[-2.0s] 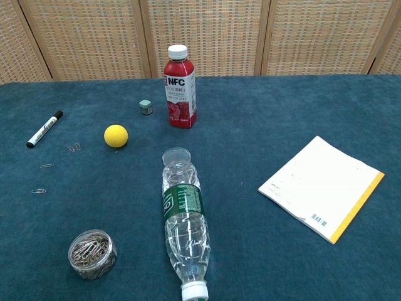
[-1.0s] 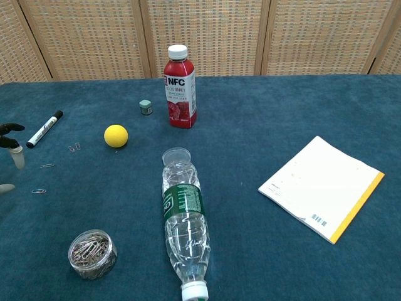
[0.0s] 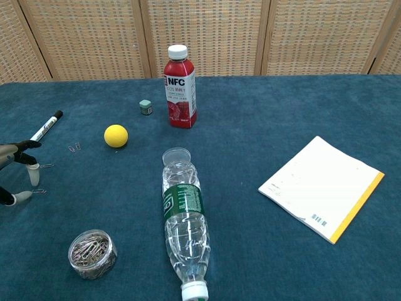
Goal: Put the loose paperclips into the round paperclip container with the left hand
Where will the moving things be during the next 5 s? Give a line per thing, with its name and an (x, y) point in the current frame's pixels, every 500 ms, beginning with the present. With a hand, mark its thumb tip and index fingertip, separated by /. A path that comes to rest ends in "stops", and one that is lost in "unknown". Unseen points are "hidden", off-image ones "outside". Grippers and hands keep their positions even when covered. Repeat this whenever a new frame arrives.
silver paperclip: (39, 191) (39, 191) (39, 191) (40, 191) (43, 185) (54, 184) (70, 214) (78, 241) (86, 248) stops
left robot hand: (31, 193)/(35, 186) (35, 194)/(38, 188) (37, 194)/(39, 190) (38, 193)/(40, 189) (41, 187)/(43, 183) (52, 185)/(56, 182) (67, 216)/(73, 211) (72, 243)/(84, 233) (71, 251)/(98, 229) (61, 215)/(88, 187) (20, 155)/(31, 142)

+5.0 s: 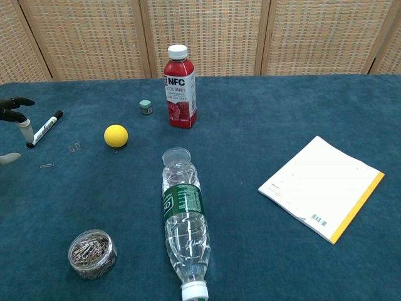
silver paperclip: (47, 166) (47, 166) (47, 166) (47, 166) (47, 166) (47, 167) (46, 166) (47, 165) (60, 162) (83, 198) (77, 229)
left robot hand: (20, 155)/(31, 142) (33, 157)/(40, 147) (45, 162)/(48, 155) (48, 166)/(49, 161) (48, 168)/(49, 164) (49, 169)/(49, 165) (49, 168)/(49, 165) (52, 166)/(49, 164) (66, 164)/(62, 161) (90, 200)/(86, 196) (84, 232)/(82, 228)

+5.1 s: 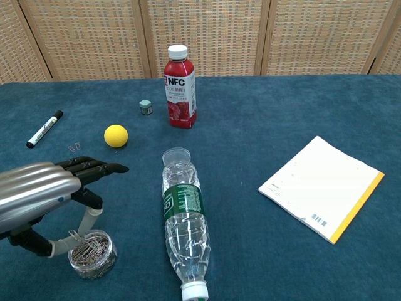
silver paperclip: (76, 236) (76, 246) (84, 251) stops
left robot hand: (83, 239)/(81, 235) (83, 250)/(78, 246) (79, 253)/(93, 234) (69, 196)/(83, 173) (64, 155)/(72, 136) (75, 138)/(81, 125) (79, 141)/(85, 130) (78, 147)/(84, 138) (79, 148)/(83, 141) (81, 147)/(82, 143) (80, 147)/(80, 145)

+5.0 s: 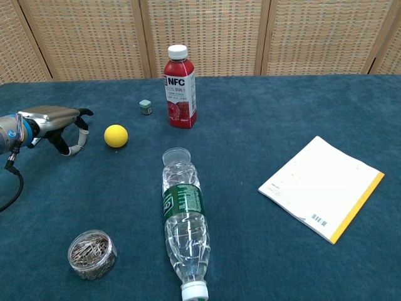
silver paperclip: (81, 146) (76, 141) (71, 128) (72, 168) (66, 234) (76, 244) (85, 249) stops
left robot hand: (80, 147)/(80, 145) (78, 144)/(75, 140) (75, 130)/(71, 127) (76, 171)/(72, 167) (71, 236)/(66, 233) (77, 243)/(77, 236) (68, 224)/(92, 198) (60, 155)/(75, 134) (65, 143)/(70, 132) (72, 145)/(75, 137) (78, 149)/(81, 142)

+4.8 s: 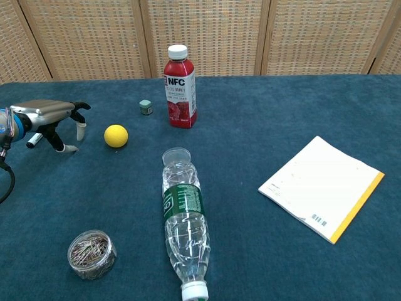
silver paperclip: (75, 149) (76, 147) (76, 148) (74, 148) (72, 137) (73, 146) (61, 190) (59, 238) (71, 242) (84, 250) (84, 250)
left robot hand: (77, 149)/(80, 140) (80, 149)/(82, 144) (78, 150)/(77, 146) (77, 149)/(74, 147) (79, 139)/(73, 136) (82, 149)/(72, 145) (71, 191)/(61, 188) (71, 240)/(60, 236) (83, 245)/(72, 240) (78, 255)/(98, 238) (45, 210)/(89, 137)

